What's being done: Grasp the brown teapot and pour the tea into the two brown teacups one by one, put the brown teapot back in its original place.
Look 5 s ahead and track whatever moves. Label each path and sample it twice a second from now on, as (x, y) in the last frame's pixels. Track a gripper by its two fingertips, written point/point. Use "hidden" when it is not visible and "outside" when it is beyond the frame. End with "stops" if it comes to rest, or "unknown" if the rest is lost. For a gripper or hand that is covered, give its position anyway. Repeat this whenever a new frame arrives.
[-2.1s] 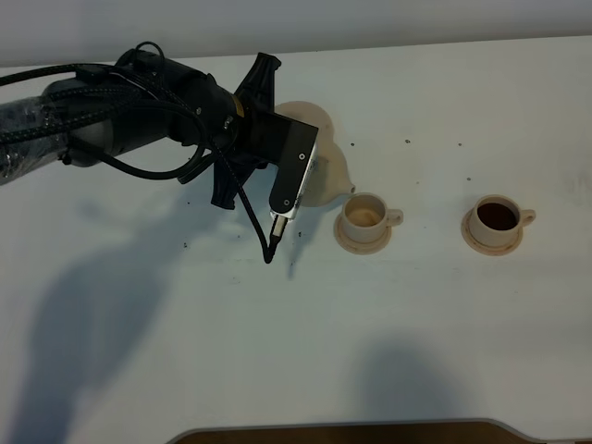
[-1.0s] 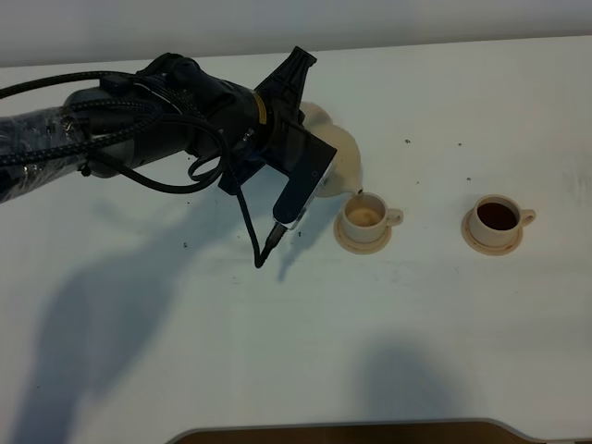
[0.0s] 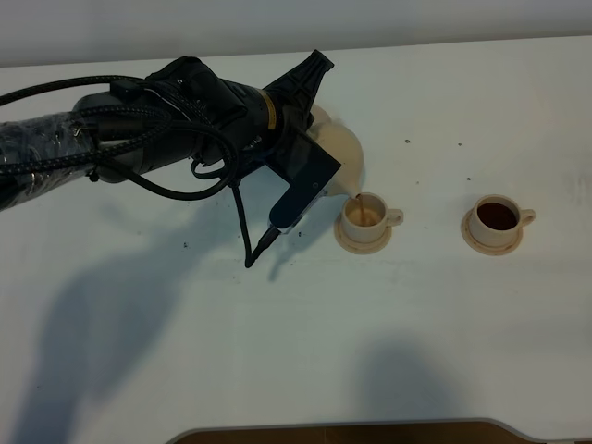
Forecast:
brown teapot: (332, 156) (337, 150) (341, 146) (345, 143) (350, 138) (354, 135) (357, 133) (358, 131) (359, 129) (360, 126) (362, 124)
black robot gripper: (302, 138)/(311, 128) (309, 130)/(318, 120) (314, 126)/(323, 116) (318, 123)/(328, 112) (324, 118)/(334, 108) (329, 114)/(340, 104) (331, 111)/(343, 101) (332, 110)/(344, 100) (333, 108)/(345, 99) (335, 106)/(347, 97) (337, 105)/(349, 96)

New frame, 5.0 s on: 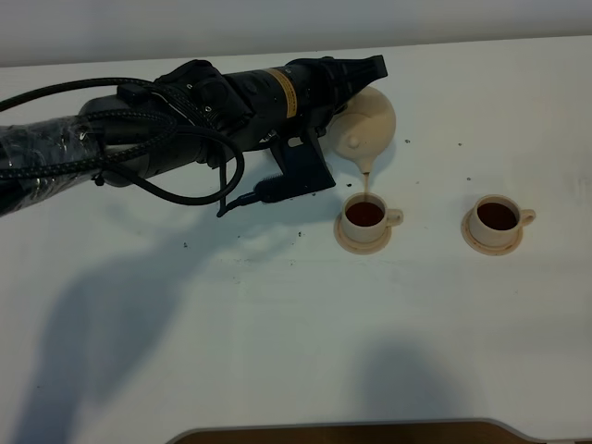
brown teapot: (362, 124) (360, 126) (353, 135) (345, 149) (328, 163) (310, 176) (302, 155) (302, 106) (303, 106) (298, 119) (292, 118)
black robot gripper: (337, 105)/(349, 96) (335, 106)/(347, 97) (327, 114)/(339, 104) (316, 129)/(325, 118) (295, 152)/(299, 141) (275, 176)/(273, 165) (269, 167)/(262, 158) (275, 133)/(264, 126) (282, 140)/(271, 135) (281, 149)/(270, 146) (278, 149)/(265, 144)

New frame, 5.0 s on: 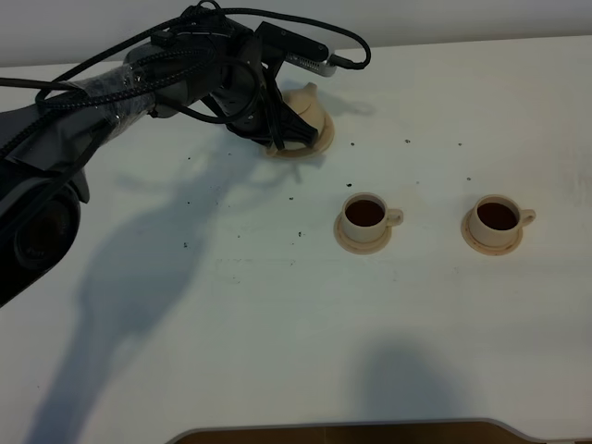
black robot gripper: (278, 149)/(265, 144) (279, 148)/(259, 140) (269, 161)/(240, 148) (241, 173)/(207, 158) (180, 282)/(145, 270) (106, 401)/(71, 398) (51, 442)/(18, 442) (5, 442)/(0, 442) outside outside outside

